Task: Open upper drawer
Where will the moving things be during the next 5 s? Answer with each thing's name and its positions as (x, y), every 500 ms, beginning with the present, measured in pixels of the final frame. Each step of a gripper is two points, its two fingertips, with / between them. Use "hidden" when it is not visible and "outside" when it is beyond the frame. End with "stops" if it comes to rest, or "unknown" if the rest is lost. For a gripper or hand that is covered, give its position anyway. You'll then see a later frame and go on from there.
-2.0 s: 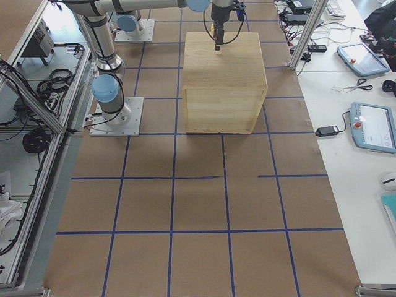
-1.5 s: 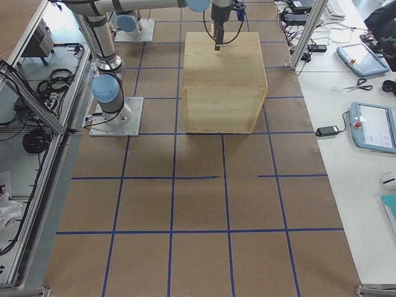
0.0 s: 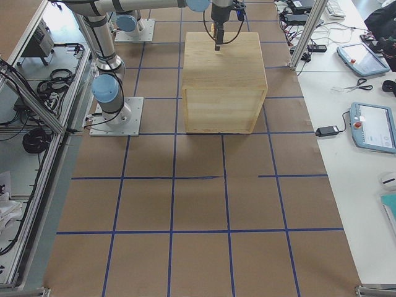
robot's left gripper: outside outside (221, 6)/(224, 10) (222, 23)/(226, 26) (222, 32)/(225, 36) (221, 36)/(223, 40) (219, 40)/(221, 44) stops

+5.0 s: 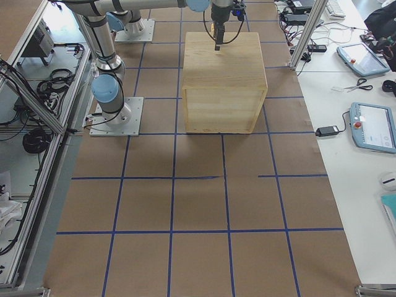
upper wooden drawer: hidden hidden hidden (223, 53) (223, 50) (223, 48) (223, 45) (223, 43) (223, 41) stops
robot's left gripper: (222, 41)/(223, 46) (223, 39)/(225, 44) (225, 36)/(227, 42) (227, 33)/(230, 38) (229, 32)/(231, 37) (230, 29)/(233, 35) (232, 28)/(234, 33) (232, 25)/(235, 31) (233, 23)/(236, 29) stops

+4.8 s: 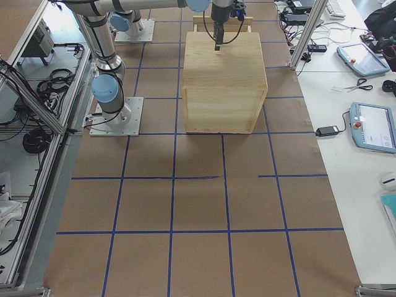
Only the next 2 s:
robot's left gripper: (234, 20)/(236, 26) (234, 19)/(236, 25) (228, 8)/(231, 14) outside outside

